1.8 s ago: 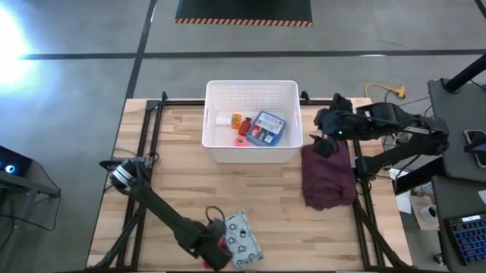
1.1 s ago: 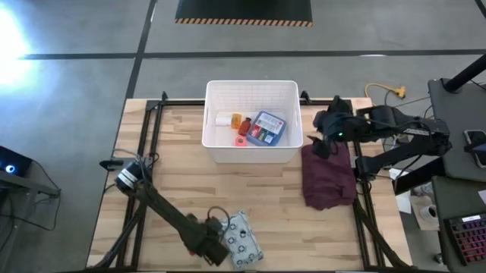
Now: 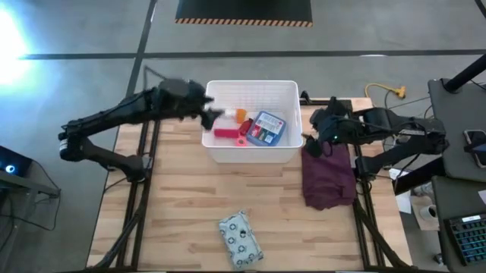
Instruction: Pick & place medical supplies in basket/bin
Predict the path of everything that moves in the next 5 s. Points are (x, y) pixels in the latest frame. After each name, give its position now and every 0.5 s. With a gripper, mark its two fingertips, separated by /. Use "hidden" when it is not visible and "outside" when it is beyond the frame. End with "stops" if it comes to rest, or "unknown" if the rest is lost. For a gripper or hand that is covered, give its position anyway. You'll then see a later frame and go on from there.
light blue patterned pouch: (241, 240) (241, 240) (241, 240) (241, 240) (239, 239) (235, 234) (235, 229) (234, 227) (249, 213) (254, 219) (255, 221)
robot's left gripper: (214, 99)/(224, 110) (197, 200)/(205, 208) (216, 246)/(224, 248) (222, 239)/(232, 241) (216, 238)/(226, 240) (220, 231)/(229, 233) (222, 216)/(231, 220) (222, 211)/(231, 216) (227, 209)/(236, 214) (227, 209)/(235, 214) (234, 229)/(240, 236)
robot's right gripper: (303, 134)/(312, 118) (288, 193)/(291, 178) (267, 219)/(270, 210) (255, 234)/(258, 225) (243, 243)/(246, 234) (235, 238)/(238, 229) (237, 232)/(240, 221) (233, 232)/(235, 221) (235, 217)/(242, 206) (244, 214)/(250, 202) (254, 210)/(257, 196)

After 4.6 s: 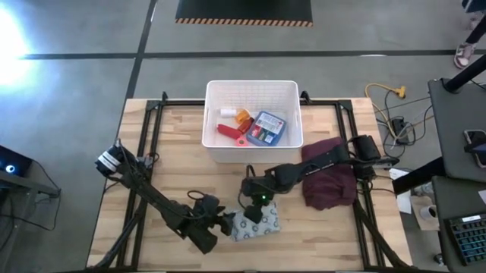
light blue patterned pouch: (254, 221) (255, 221) (252, 220) (245, 215) (242, 216) (242, 216) (243, 218) (244, 218) (240, 211) (239, 145) (255, 124)
robot's left gripper: (226, 209)/(235, 214) (236, 234)/(242, 239) (237, 236)/(244, 240) (219, 209)/(226, 213) (221, 223)/(228, 223) (224, 224)/(231, 223) (227, 221)/(234, 220) (228, 215)/(235, 214) (226, 209)/(233, 210) (216, 186)/(223, 189) (212, 159)/(221, 165)
robot's right gripper: (247, 216)/(252, 204) (257, 210)/(259, 197) (262, 211)/(262, 198) (260, 221)/(261, 209) (246, 208)/(252, 197) (248, 217)/(251, 207) (247, 222)/(248, 212) (248, 222)/(250, 213) (245, 215)/(247, 210) (241, 159)/(243, 154) (261, 118)/(266, 111)

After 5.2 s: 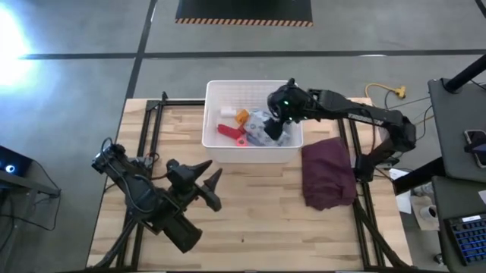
robot's left gripper: (212, 159)/(221, 166) (201, 148)/(210, 154) (200, 152)/(204, 156) (193, 153)/(193, 156) (194, 158)/(193, 162) (207, 156)/(206, 159) (180, 145)/(179, 149) (186, 157)/(185, 161) (188, 158)/(187, 162) (190, 159)/(189, 162) (195, 163)/(194, 166)
robot's right gripper: (264, 123)/(271, 113) (281, 135)/(286, 116) (325, 138)/(327, 121) (347, 163)/(336, 145) (340, 167)/(329, 149) (337, 165)/(330, 148) (336, 164)/(329, 145) (324, 164)/(318, 146) (316, 168)/(311, 150) (311, 171)/(307, 155) (309, 172)/(306, 155)

